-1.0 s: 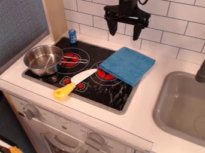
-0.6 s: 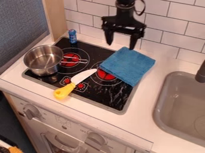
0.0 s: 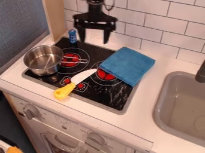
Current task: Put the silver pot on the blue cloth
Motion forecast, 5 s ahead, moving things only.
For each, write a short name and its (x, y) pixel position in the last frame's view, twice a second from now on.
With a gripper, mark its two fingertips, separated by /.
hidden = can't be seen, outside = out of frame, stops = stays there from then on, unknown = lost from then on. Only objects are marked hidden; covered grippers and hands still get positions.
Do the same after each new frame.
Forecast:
silver pot: (45, 60) (45, 60) (45, 60) (45, 60) (47, 60) (49, 61) (52, 57) (65, 46) (98, 43) (119, 53) (127, 59)
black robot gripper: (82, 42)/(105, 43) (64, 47)/(86, 48) (54, 52)/(76, 50) (55, 60)/(75, 57) (59, 61)/(71, 60) (64, 60)/(69, 59) (67, 56)/(70, 55) (81, 46)/(84, 46) (114, 46)/(117, 46) (134, 59)/(138, 59) (138, 67)/(148, 69)

